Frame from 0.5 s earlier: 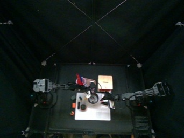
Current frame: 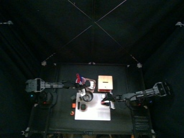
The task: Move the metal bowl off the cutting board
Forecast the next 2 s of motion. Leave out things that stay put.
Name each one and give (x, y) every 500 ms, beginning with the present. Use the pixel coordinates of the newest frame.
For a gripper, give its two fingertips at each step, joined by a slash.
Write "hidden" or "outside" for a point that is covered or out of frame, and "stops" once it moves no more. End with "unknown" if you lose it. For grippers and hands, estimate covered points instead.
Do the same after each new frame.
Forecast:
metal bowl: (88, 97) (80, 95) (76, 92) (73, 89) (70, 86)
left gripper: (86, 94)/(84, 95) (77, 92)/(76, 94) (74, 90)/(72, 91) (71, 87)/(69, 88) (68, 85)/(66, 86)

